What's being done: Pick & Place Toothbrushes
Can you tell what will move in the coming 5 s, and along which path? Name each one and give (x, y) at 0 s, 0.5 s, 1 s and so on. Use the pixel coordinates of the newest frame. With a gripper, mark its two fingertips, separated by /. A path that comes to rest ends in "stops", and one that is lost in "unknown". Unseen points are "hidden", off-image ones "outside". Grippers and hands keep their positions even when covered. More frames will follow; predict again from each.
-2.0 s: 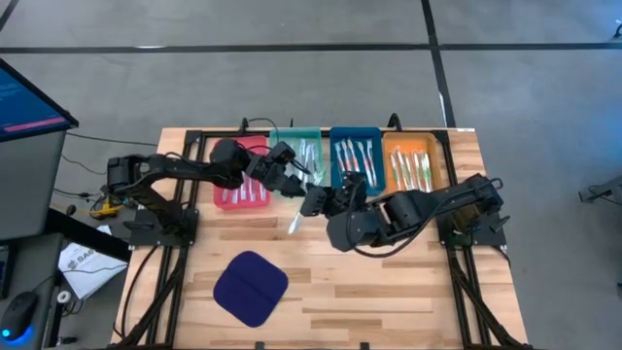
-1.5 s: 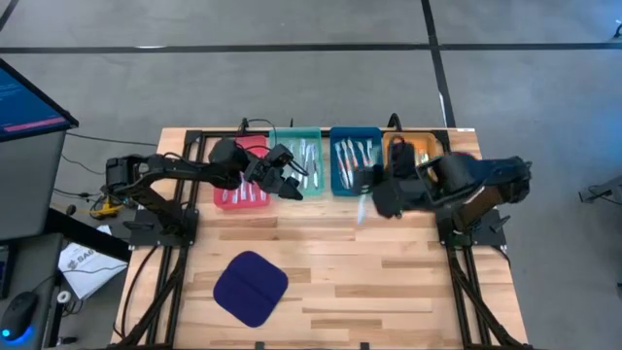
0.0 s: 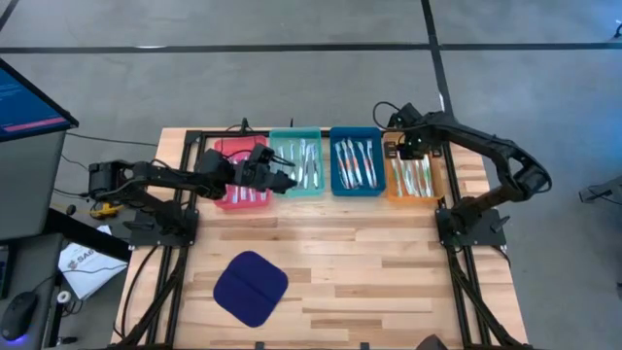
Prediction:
robot's left gripper: (297, 185)/(289, 182) (299, 178)/(291, 175) (299, 177)/(291, 174) (299, 177)/(292, 175) (299, 177)/(292, 175) (299, 183)/(292, 182) (298, 205)/(290, 204) (302, 183)/(296, 184) (303, 172)/(299, 173) (304, 173)/(301, 174) (304, 179)/(301, 180)
robot's right gripper: (403, 158)/(404, 158) (403, 162)/(404, 162) (399, 163)/(404, 163) (395, 155)/(407, 154) (388, 128)/(399, 129) (388, 129)/(393, 126) (386, 180)/(387, 168) (422, 179)/(421, 164) (438, 184)/(436, 169) (419, 193)/(418, 178) (401, 206)/(399, 192)

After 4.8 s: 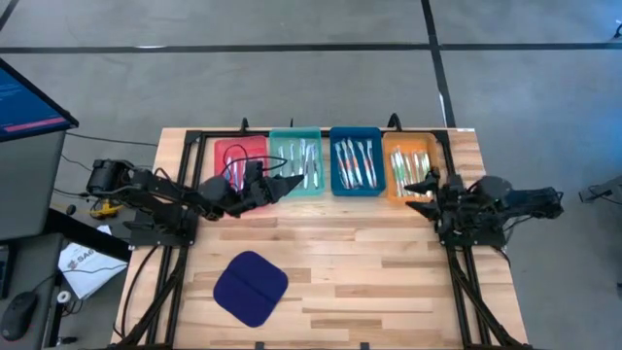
robot's left gripper: (304, 177)/(301, 178) (304, 179)/(301, 181) (304, 181)/(301, 183) (288, 179)/(287, 188) (256, 196)/(251, 207) (243, 211)/(237, 221) (240, 196)/(237, 205) (244, 182)/(245, 190) (245, 184)/(247, 194) (251, 200)/(251, 210) (251, 217)/(249, 227)
robot's right gripper: (406, 202)/(404, 187) (391, 207)/(391, 195) stops

